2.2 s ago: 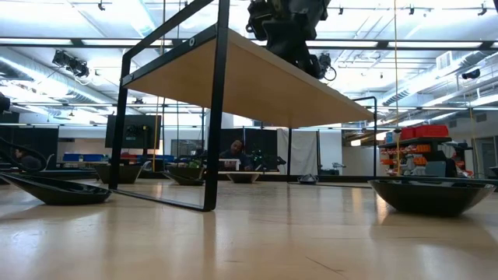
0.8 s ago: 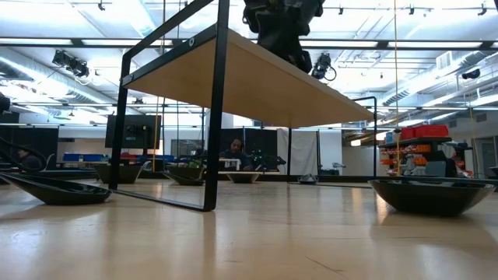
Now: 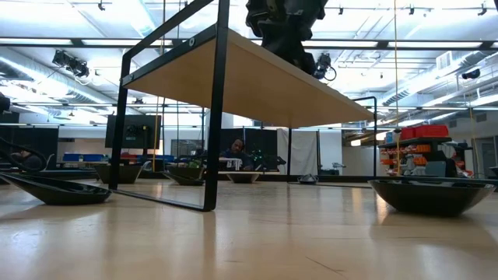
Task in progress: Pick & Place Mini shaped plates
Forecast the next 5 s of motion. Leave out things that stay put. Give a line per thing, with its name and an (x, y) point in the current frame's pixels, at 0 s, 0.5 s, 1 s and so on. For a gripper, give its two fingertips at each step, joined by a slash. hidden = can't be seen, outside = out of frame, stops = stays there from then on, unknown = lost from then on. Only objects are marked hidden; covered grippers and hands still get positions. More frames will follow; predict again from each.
robot's right gripper: (255, 76)/(255, 76) (256, 77)/(256, 77) (259, 80)/(259, 80) (259, 81)/(259, 81) (261, 79)/(261, 79) (255, 69)/(255, 69) (255, 75)/(255, 75) (259, 82)/(259, 82) (255, 76)/(255, 76) (265, 41)/(265, 41) (311, 44)/(311, 44)

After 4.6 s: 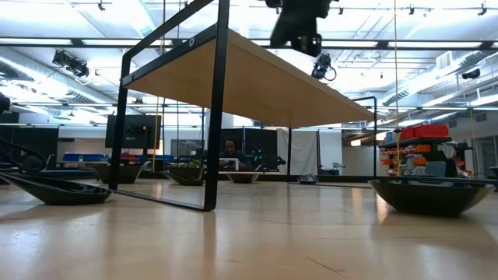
robot's right gripper: (271, 42)/(271, 42) (327, 43)/(327, 43) (447, 50)/(447, 50) outside outside outside outside outside outside outside outside

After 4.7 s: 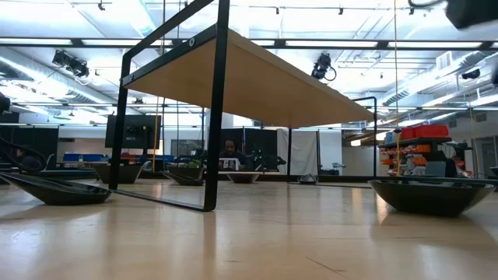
small black plate: hidden hidden hidden hidden (213, 21) (215, 28) (217, 36) (219, 44) stops
robot's right gripper: outside outside outside outside (229, 17)/(229, 18) (225, 38)/(225, 39) (225, 43)/(225, 43) (220, 51)/(220, 51) (220, 51)/(222, 53) (217, 48)/(226, 56) (230, 27)/(244, 43)

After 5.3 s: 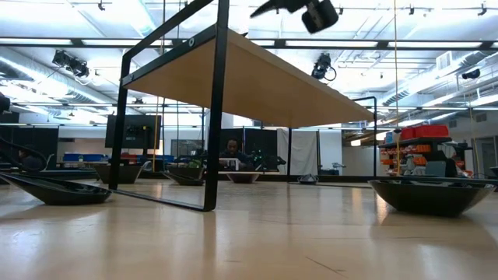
glossy black oval dish: (433, 195) (433, 195) (433, 195) (433, 195) (433, 195) (433, 195) (433, 195) (433, 195) (434, 194) (436, 187) (429, 145)
robot's right gripper: outside/(249, 14) (285, 4)/(294, 23) (337, 23)/(342, 41) (392, 27)/(391, 48) (480, 83)/(482, 102) (483, 117)/(496, 139) (479, 162)/(496, 180) (456, 178)/(474, 194) (463, 186)/(465, 187) (464, 185)/(464, 185) (447, 145)/(447, 145)

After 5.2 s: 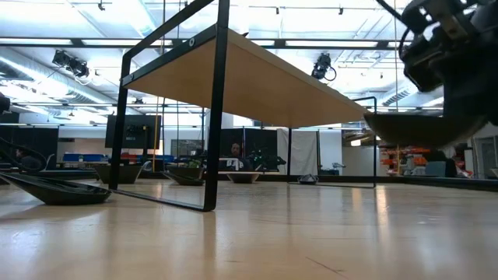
glossy black oval dish: (426, 128) (440, 81) (423, 10) hidden hidden hidden hidden (301, 50) (300, 62) (300, 67) hidden
robot's right gripper: (447, 129)/(447, 129) (452, 85)/(452, 85) (419, 22)/(419, 22) outside outside (314, 1)/(314, 1) (303, 38)/(303, 38) (309, 62)/(309, 62) (303, 70)/(303, 70) (300, 73)/(300, 73) (299, 75)/(299, 75)

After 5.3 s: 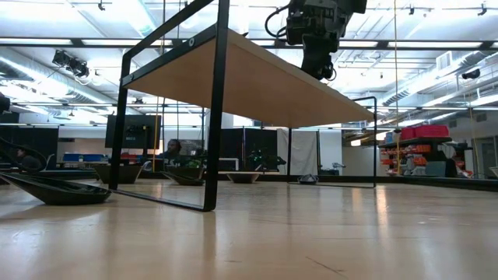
robot's right gripper: (299, 77)/(299, 77) (300, 76)/(300, 79) (300, 74)/(300, 80) (299, 72)/(301, 82) (301, 62)/(303, 77) (327, 28)/(323, 48) (377, 43)/(366, 63) (418, 11)/(392, 44) outside/(436, 40) outside outside

